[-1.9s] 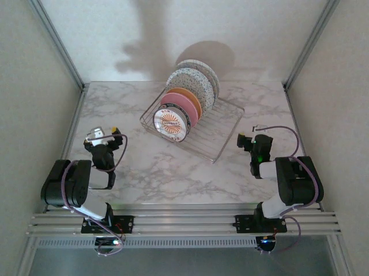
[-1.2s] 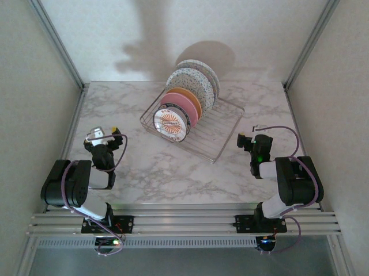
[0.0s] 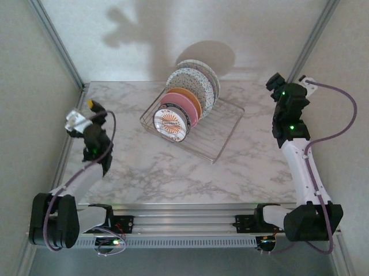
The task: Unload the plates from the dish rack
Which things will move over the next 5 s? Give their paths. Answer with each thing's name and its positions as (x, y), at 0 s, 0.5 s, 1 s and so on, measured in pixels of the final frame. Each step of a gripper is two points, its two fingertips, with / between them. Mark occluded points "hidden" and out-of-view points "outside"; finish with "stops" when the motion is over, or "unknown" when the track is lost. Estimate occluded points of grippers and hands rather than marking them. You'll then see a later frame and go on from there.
white plaid plate: (197, 83) (197, 83) (197, 83) (197, 83) (197, 83) (197, 83) (197, 83) (196, 82) (205, 71) (217, 58) (241, 43)
robot's left gripper: (71, 119)/(87, 103) (102, 99)/(116, 85) (141, 103)/(157, 97) (143, 105)/(159, 100) (142, 105)/(158, 100) (142, 106)/(158, 101) (142, 107)/(158, 101) (142, 107)/(157, 101) (142, 106)/(158, 101) (144, 104)/(160, 98) (159, 88)/(172, 80)
robot's right gripper: (280, 77)/(297, 93) (235, 91)/(249, 91) (225, 90)/(231, 86) (218, 91)/(222, 88) (217, 91)/(219, 89) (215, 89)/(217, 88) (212, 89)/(213, 89) (212, 88)/(212, 88) (213, 83)/(213, 82) (227, 69)/(228, 69) (258, 58)/(259, 58)

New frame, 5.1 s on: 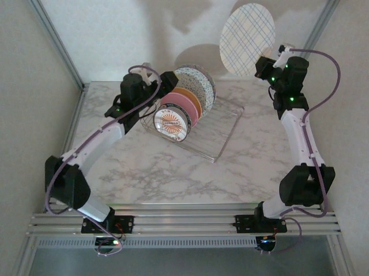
white plaid plate: (247, 40) (216, 56) (204, 60) (177, 60) (125, 73) (115, 101) (117, 103) (120, 104) (122, 106) stops
robot's left gripper: (165, 85)/(177, 76) (190, 83)/(194, 73) (192, 77)/(192, 77) (168, 78)/(168, 77) (122, 91)/(122, 90) (113, 115)/(113, 114) (117, 120)/(117, 120) (118, 117)/(118, 115) (117, 121)/(118, 113) (115, 127)/(116, 116) (110, 126)/(111, 113)
robot's right gripper: (259, 58)/(260, 59) (229, 72)/(229, 72) (219, 76)/(219, 77) (209, 71)/(217, 77) (173, 104)/(187, 90) (160, 113)/(172, 97) (161, 113)/(173, 97) (160, 112)/(172, 97) (159, 112)/(172, 96) (169, 100)/(183, 86) (217, 68)/(234, 63)

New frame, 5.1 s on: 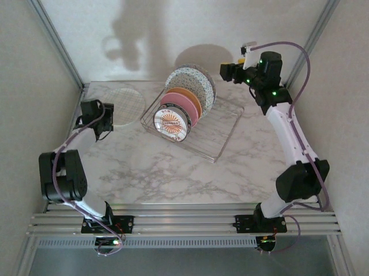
colorful floral plate: (194, 88) (194, 88) (194, 88) (194, 88) (194, 88) (194, 88) (193, 88) (195, 86) (202, 79) (214, 68) (236, 50)
robot's left gripper: (112, 121)/(112, 108) (137, 95)/(144, 84) (159, 99)/(168, 93) (161, 100)/(170, 94) (161, 100)/(170, 94) (161, 100)/(170, 94) (161, 100)/(170, 94) (162, 100)/(171, 94) (162, 100)/(171, 94) (164, 96)/(173, 90) (173, 87)/(180, 80)
robot's right gripper: (222, 65)/(238, 62) (223, 81)/(230, 77) (216, 87)/(221, 84) (215, 85)/(218, 83) (213, 84)/(216, 83) (210, 87)/(213, 86) (208, 86)/(209, 86) (208, 85)/(209, 85) (214, 78)/(215, 77) (227, 68)/(228, 67) (252, 56)/(254, 56)

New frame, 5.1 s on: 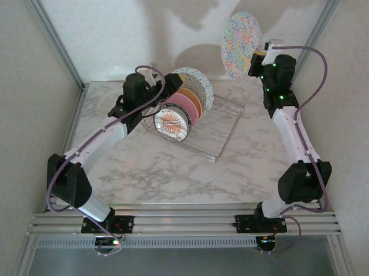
colorful floral plate: (241, 46) (231, 52) (214, 60) (202, 62) (153, 74) (114, 96) (114, 107) (116, 106) (118, 105) stops
robot's left gripper: (176, 86)/(183, 79) (194, 87)/(198, 77) (198, 83)/(200, 76) (197, 80)/(197, 79) (143, 82)/(143, 81) (110, 113)/(110, 112) (115, 123)/(115, 122) (115, 118)/(115, 117) (116, 115)/(116, 111) (116, 119)/(116, 109) (115, 123)/(116, 111)
robot's right gripper: (256, 54)/(257, 54) (249, 62)/(249, 63) (232, 70)/(232, 71) (226, 69)/(230, 77) (192, 86)/(209, 80) (170, 106)/(184, 91) (169, 105)/(183, 90) (168, 106)/(182, 91) stops

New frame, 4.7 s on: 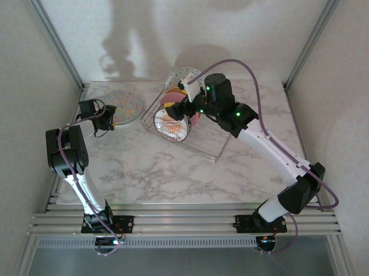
white speckled plate: (190, 93) (190, 93) (190, 93) (190, 93) (190, 93) (190, 93) (190, 93) (190, 93) (190, 93) (190, 92) (195, 81)
robot's left gripper: (115, 122)/(116, 111) (115, 124)/(116, 112) (114, 125)/(116, 113) (113, 126)/(116, 113) (120, 108)/(124, 94) (148, 94)/(157, 85) (156, 99)/(164, 92) stops
robot's right gripper: (166, 105)/(180, 90) (166, 104)/(180, 89) (166, 104)/(180, 89) (173, 95)/(190, 82) (222, 64)/(240, 60) (211, 89)/(221, 85) (205, 91)/(213, 87) (203, 92)/(208, 90) (202, 89)/(203, 89) (203, 89)/(203, 89) (208, 78)/(209, 77)

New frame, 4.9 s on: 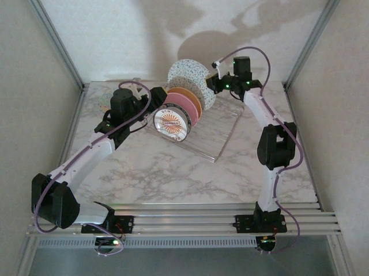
white speckled plate: (192, 85) (208, 66) (225, 48) (213, 52) (207, 59) (204, 62) (176, 76) (140, 92) (113, 107) stops
robot's left gripper: (157, 99)/(166, 91) (160, 95)/(168, 88) (178, 89)/(185, 81) (190, 86)/(195, 76) (193, 81)/(194, 77) (192, 78)/(192, 77) (168, 82)/(168, 82) (118, 108)/(118, 107) (112, 121)/(112, 120) (115, 120)/(115, 120) (116, 118)/(116, 117)
robot's right gripper: (206, 81)/(207, 80) (221, 64)/(222, 64) (240, 55)/(241, 55) (231, 60)/(231, 61) (224, 65)/(224, 67) (222, 67)/(223, 70) (213, 67)/(222, 75) (177, 102)/(190, 88) (168, 109)/(179, 92) stops

